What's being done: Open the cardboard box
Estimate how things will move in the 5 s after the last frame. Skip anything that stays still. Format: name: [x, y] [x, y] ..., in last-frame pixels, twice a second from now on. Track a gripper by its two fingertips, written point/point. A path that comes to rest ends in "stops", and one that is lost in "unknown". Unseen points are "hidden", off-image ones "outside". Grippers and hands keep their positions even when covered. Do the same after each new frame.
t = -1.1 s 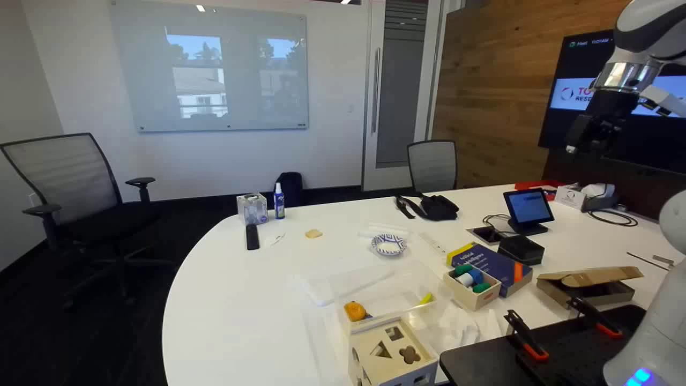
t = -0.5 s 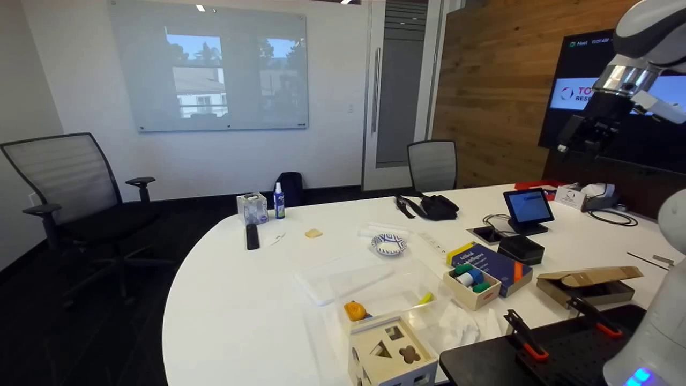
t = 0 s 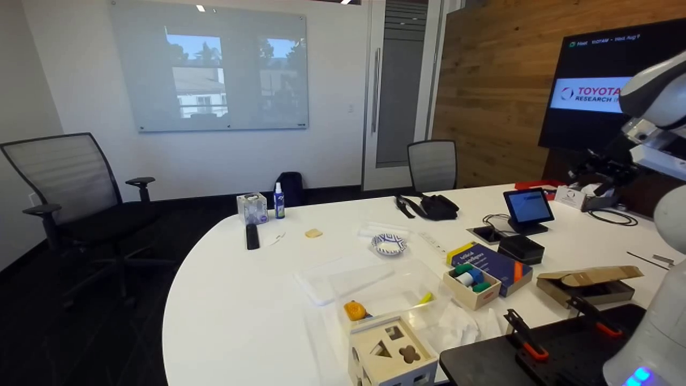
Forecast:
brown cardboard box: [586, 287] [586, 287] [586, 287] [581, 287] [577, 286] [573, 285] [573, 283] [573, 281] [573, 279] [572, 277] [568, 274]
gripper: [594, 194]/[567, 185] [643, 229]/[609, 213] [657, 249]/[623, 229] [639, 263]/[611, 242] [611, 274]/[588, 253] [606, 277]/[585, 256] [608, 283]/[587, 261] [610, 273]/[590, 252] [604, 256]/[587, 235] [579, 255]/[564, 234] [557, 243]/[545, 222]

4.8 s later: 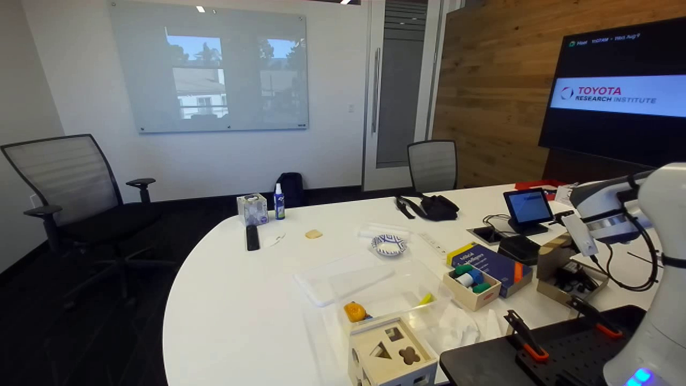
brown cardboard box: [570, 274] [565, 273] [561, 273] [559, 274] [564, 275] [569, 277] [579, 279] [587, 280] [589, 279] stops
gripper: [564, 246]/[551, 225] [551, 244]/[539, 224] [541, 254]/[527, 235] [538, 257]/[524, 239] [540, 258]/[525, 240] [554, 264]/[537, 246] [574, 266]/[553, 247] [578, 265]/[555, 247] [572, 246]/[549, 230] [568, 229]/[546, 212] [578, 221]/[552, 206]

